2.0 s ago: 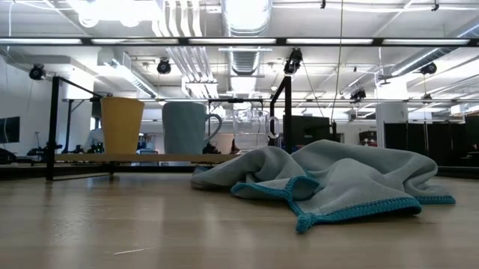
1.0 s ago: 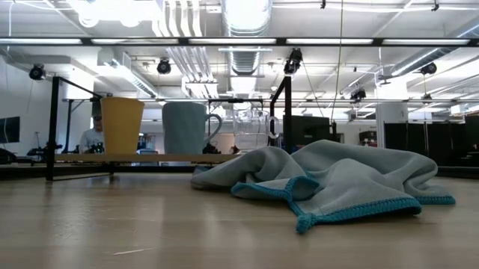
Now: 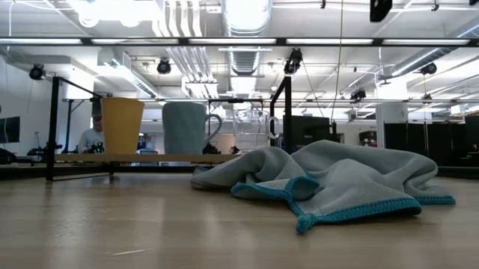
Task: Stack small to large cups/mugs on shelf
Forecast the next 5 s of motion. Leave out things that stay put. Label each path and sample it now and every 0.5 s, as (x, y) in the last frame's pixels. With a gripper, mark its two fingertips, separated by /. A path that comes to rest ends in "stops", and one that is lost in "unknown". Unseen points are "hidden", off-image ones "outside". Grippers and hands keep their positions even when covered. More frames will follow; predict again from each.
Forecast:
robot's left gripper: outside outside outside (118, 30)/(115, 21) (122, 50)/(119, 42) (124, 55)/(121, 48) (125, 58)/(122, 51) (123, 50)/(119, 43) (121, 44)/(116, 36) (109, 27)/(101, 18) (110, 28)/(101, 18)
robot's right gripper: outside (359, 1)/(359, 1) (370, 21)/(370, 21) (374, 18)/(374, 18) (372, 23)/(372, 23) stops

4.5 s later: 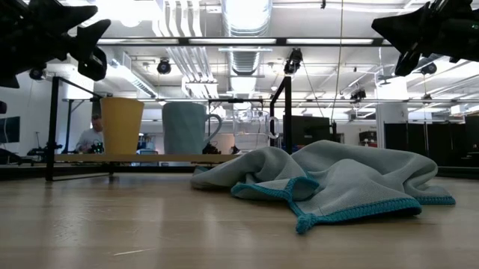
robot's left gripper: (109, 27)/(101, 18) (110, 28)/(101, 18) (111, 28)/(102, 19) (125, 44)/(121, 37) (125, 47)/(120, 40) (125, 46)/(120, 40) (118, 34)/(112, 26) stops
robot's right gripper: (371, 24)/(371, 24) (371, 24)/(371, 24) (371, 24)/(371, 24) (371, 24)/(371, 24) (371, 24)/(371, 24) (371, 24)/(371, 24) (371, 24)/(371, 24) (383, 9)/(383, 9) stops

